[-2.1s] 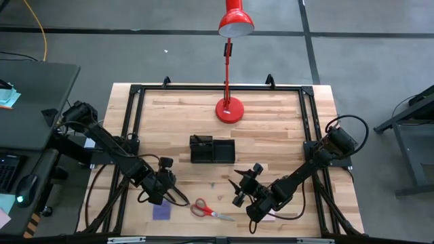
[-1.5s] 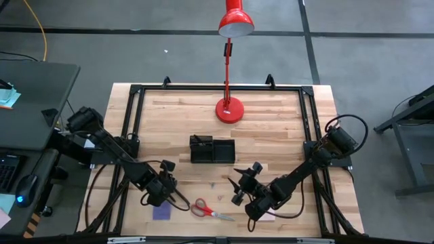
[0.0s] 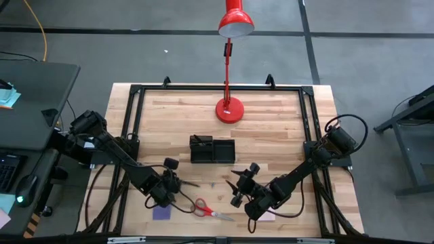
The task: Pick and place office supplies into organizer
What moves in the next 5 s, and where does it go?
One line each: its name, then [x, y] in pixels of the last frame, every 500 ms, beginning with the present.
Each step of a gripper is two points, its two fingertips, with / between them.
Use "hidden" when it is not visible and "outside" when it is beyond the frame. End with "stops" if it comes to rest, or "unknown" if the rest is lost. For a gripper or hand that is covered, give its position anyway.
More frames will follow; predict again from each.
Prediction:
dark pen with reddish tip: [187, 183] [192, 187] [196, 191] [199, 193] [200, 193] [201, 195] [202, 196] [202, 196] [204, 193] [205, 190] [204, 190]
robot's left gripper: [178, 178]/[177, 180] [184, 182]/[183, 184] [188, 184]/[188, 186] [190, 187]/[190, 188] [191, 188]/[190, 189] [192, 190]/[192, 191] [192, 190]/[192, 191] [192, 190]/[192, 191] [195, 186]/[194, 187] [196, 184]/[196, 184] [196, 183]/[196, 184]
robot's right gripper: [226, 180]/[231, 172] [216, 186]/[217, 177] [210, 190]/[210, 180] [208, 194]/[207, 186] [207, 197]/[206, 191] [204, 192]/[203, 187] [203, 193]/[201, 187] [203, 196]/[201, 190] [202, 197]/[200, 191] [203, 199]/[202, 193] [202, 195]/[202, 194]

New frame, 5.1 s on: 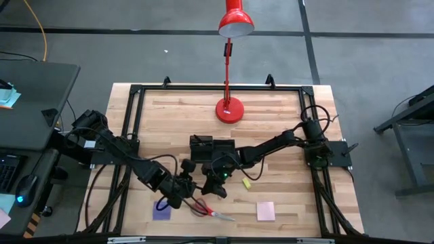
dark pen with reddish tip: [204, 190] [198, 188] [196, 183] [193, 173] [193, 172] [193, 174] stops
robot's left gripper: [196, 183]/[196, 184] [190, 183]/[189, 188] [171, 173]/[173, 180] [166, 169]/[167, 175] [169, 169]/[172, 175] [174, 186]/[175, 193] [181, 194]/[181, 202] [179, 189]/[178, 197] [181, 173]/[181, 180] [187, 172]/[187, 179] [189, 173]/[188, 181]
robot's right gripper: [202, 194]/[202, 193] [202, 193]/[202, 193] [198, 188]/[198, 187] [190, 172]/[190, 171] [188, 170]/[188, 169] [188, 175]/[188, 174] [189, 174]/[189, 173] [189, 175]/[189, 174] stops

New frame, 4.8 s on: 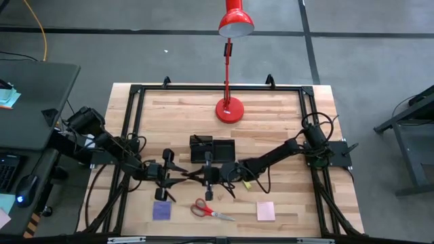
dark pen with reddish tip: [193, 176] [193, 177] [193, 176] [190, 165] [195, 145] [200, 139] stops
robot's left gripper: [188, 172]/[187, 179] [190, 177]/[190, 179] [190, 175]/[190, 177] [190, 165]/[190, 167] [197, 142]/[197, 144] [202, 130]/[203, 131] [203, 132]/[204, 137] [204, 142]/[205, 149] [188, 169]/[189, 176] [173, 192]/[171, 200] [151, 212]/[147, 220]
robot's right gripper: [187, 177]/[187, 176] [187, 178]/[187, 177] [189, 179]/[189, 174] [200, 182]/[202, 174] [211, 200]/[212, 192] [213, 203]/[214, 194] [212, 201]/[214, 193] [212, 200]/[214, 192] [211, 199]/[213, 191] [199, 186]/[201, 179] [181, 183]/[183, 176]

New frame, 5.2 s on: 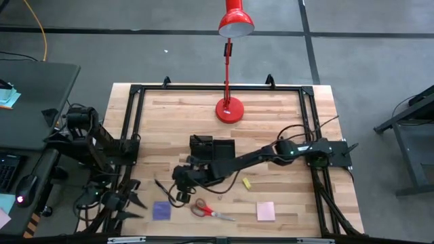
black pen: [165, 190] [165, 190] [165, 190] [165, 190] [165, 190] [165, 190] [165, 190] [169, 188] [176, 189] stops
robot's left gripper: [147, 209]/[144, 217] [167, 192]/[165, 200] [170, 189]/[169, 197] [170, 192]/[169, 200] [168, 176]/[166, 182] [159, 178]/[157, 184] [159, 177]/[157, 184] [159, 181]/[158, 183] [162, 184]/[162, 185] [164, 183]/[164, 184] [167, 177]/[165, 181]
robot's right gripper: [176, 184]/[178, 178] [189, 191]/[190, 184] [188, 225]/[187, 217] [213, 207]/[212, 199] [226, 206]/[224, 198] [224, 203]/[222, 195] [224, 202]/[222, 195] [223, 201]/[222, 193] [216, 190]/[216, 183] [206, 189]/[206, 182] [208, 194]/[208, 187]

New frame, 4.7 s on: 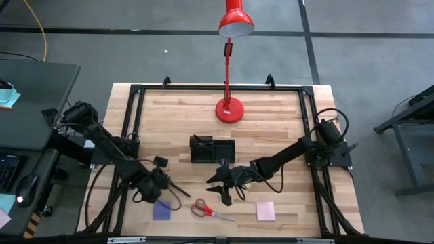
black pen: [179, 189] [179, 189] [182, 188] [182, 187] [183, 188] [182, 189] [182, 189] [182, 191] [186, 190] [189, 188] [190, 187]
robot's left gripper: [166, 179]/[165, 181] [169, 178]/[167, 183] [170, 182]/[170, 183] [172, 181]/[171, 182] [171, 182]/[171, 182] [171, 178]/[169, 182] [171, 177]/[169, 182] [172, 178]/[170, 182] [172, 181]/[172, 182] [174, 181]/[174, 181] [174, 177]/[174, 177]

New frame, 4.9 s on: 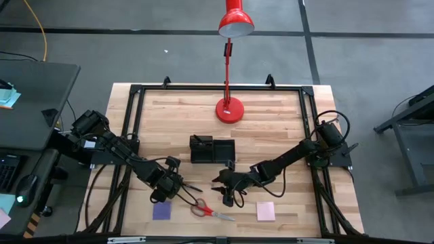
black pen: [190, 186] [192, 190] [193, 191] [194, 192] [197, 193] [199, 194] [201, 196] [200, 200] [202, 202] [205, 195] [207, 190]
robot's left gripper: [174, 179]/[174, 179] [176, 182]/[176, 182] [177, 182]/[177, 182] [179, 181]/[179, 181] [183, 182]/[183, 182] [184, 181]/[184, 181] [190, 182]/[190, 182] [189, 186]/[188, 186] [188, 189]/[188, 189] [192, 182]/[192, 182] [195, 178]/[195, 178]
robot's right gripper: [211, 189]/[212, 182] [211, 185]/[212, 178] [206, 184]/[205, 178] [205, 180]/[204, 174] [201, 188]/[199, 183] [200, 189]/[199, 184] [201, 191]/[201, 186] [202, 190]/[201, 185] [201, 191]/[200, 186] [203, 196]/[202, 190] [204, 197]/[203, 191]

